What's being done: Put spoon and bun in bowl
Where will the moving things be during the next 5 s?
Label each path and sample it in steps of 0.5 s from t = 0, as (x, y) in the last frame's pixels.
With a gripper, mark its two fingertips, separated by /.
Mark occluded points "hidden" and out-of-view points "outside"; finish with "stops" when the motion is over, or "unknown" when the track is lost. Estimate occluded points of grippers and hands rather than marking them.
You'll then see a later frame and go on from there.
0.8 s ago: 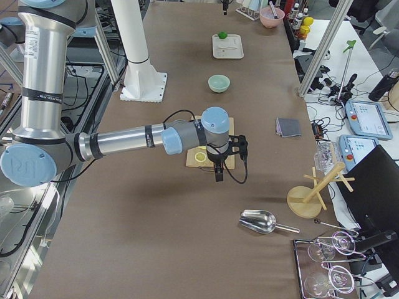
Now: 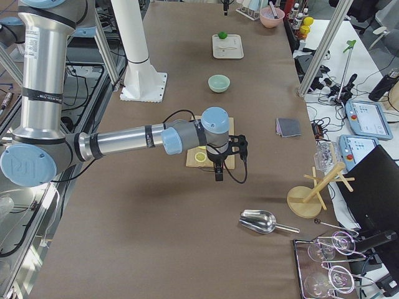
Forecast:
white spoon: (228, 47) (228, 47) (228, 47) (228, 47) (228, 47) (228, 47) (228, 47) (230, 49) (232, 56) (231, 67) (230, 77)
left gripper: (219, 181)/(219, 178) (220, 179)/(220, 176) (220, 174)/(220, 170) (221, 159)/(221, 155) (222, 143)/(222, 140) (223, 131)/(223, 128) (223, 130)/(223, 127) (222, 129)/(222, 126) (220, 129)/(220, 125) (217, 129)/(217, 126) (214, 130)/(214, 126)
right gripper: (226, 16)/(226, 14) (228, 17)/(228, 15) (230, 21)/(230, 19) (231, 31)/(231, 29) (231, 41)/(231, 39) (232, 49)/(232, 47) (232, 48)/(232, 46) (233, 50)/(233, 48) (234, 57)/(234, 55) (233, 68)/(233, 66) (231, 78)/(231, 76)

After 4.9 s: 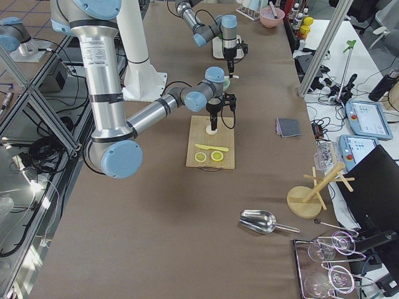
round white bun: (211, 130) (211, 130) (211, 129) (211, 128) (211, 127) (213, 105) (215, 84) stops
left gripper: (214, 130)/(214, 126) (213, 130)/(213, 126) (213, 130)/(212, 125) (213, 129)/(212, 125) (213, 127)/(212, 123) (215, 106)/(214, 102) (217, 84)/(215, 81) (217, 81)/(216, 77) (218, 95)/(218, 91) (223, 130)/(223, 127) (227, 163)/(227, 160)
right gripper: (231, 78)/(231, 76) (228, 80)/(228, 78) (229, 79)/(229, 77) (230, 78)/(230, 76) (231, 76)/(231, 73) (231, 56)/(231, 54) (231, 37)/(231, 35) (231, 33)/(231, 31) (231, 34)/(231, 31) outside outside

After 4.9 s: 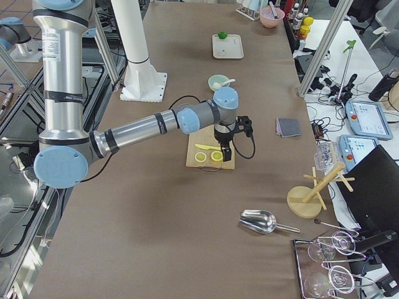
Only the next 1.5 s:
left gripper: (227, 161)/(228, 158) (224, 176)/(225, 173) (223, 182)/(224, 179) (223, 183)/(224, 179)

